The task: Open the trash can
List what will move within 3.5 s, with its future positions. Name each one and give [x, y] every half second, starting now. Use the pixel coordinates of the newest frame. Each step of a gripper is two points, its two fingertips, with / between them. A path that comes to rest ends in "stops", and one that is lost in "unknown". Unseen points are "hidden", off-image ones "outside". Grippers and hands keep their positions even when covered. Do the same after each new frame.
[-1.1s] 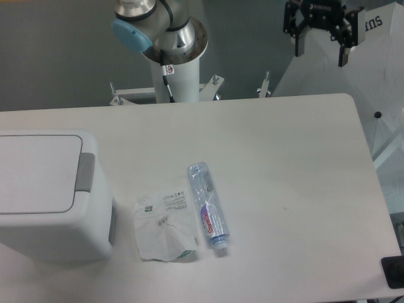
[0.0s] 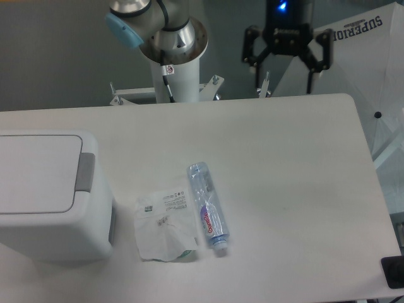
white trash can lid: [38, 174] [38, 174] [38, 174] [38, 174] [38, 174] [34, 170] [19, 159] hidden
gripper: [307, 92]/[260, 88] [239, 132]/[190, 125] [180, 163]/[129, 159] [149, 175]/[98, 172] [140, 180]/[90, 177] [139, 182]/[90, 179] [140, 184]/[91, 181] [141, 181]/[90, 177]

